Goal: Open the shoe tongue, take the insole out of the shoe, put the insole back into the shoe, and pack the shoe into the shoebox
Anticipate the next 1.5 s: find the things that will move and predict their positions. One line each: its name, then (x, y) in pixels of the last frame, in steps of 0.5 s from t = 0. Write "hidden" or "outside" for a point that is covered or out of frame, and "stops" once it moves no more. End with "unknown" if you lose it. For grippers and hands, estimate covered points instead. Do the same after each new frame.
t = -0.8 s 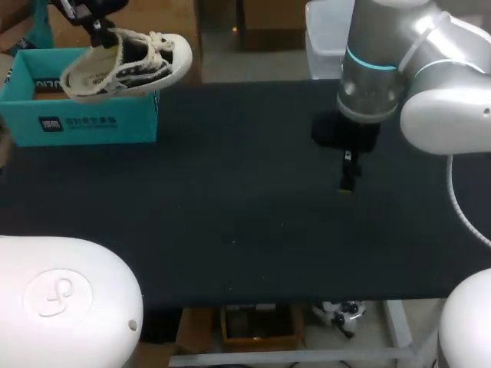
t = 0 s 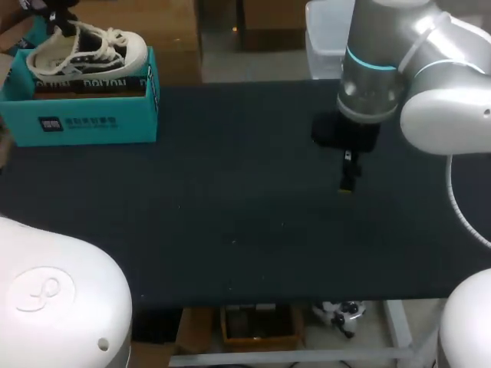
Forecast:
black and white canvas shoe: (87, 53) (91, 70) (95, 84) (98, 90)
robot's left gripper: (79, 33) (85, 48) (93, 67) (95, 59)

